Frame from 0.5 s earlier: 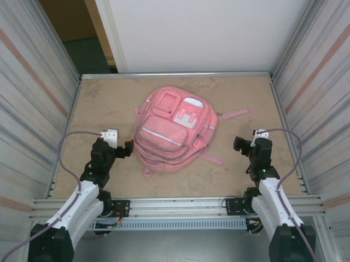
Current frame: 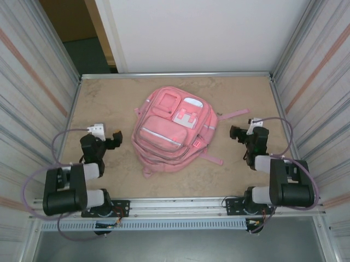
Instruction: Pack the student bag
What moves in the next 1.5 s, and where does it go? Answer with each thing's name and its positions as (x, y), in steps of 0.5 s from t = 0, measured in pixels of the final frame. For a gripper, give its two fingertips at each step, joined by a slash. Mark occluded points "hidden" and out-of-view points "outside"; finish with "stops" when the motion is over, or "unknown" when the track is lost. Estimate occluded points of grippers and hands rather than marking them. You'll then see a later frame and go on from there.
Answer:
robot's left gripper: (100, 130)/(118, 130) (110, 119)/(128, 121) stops

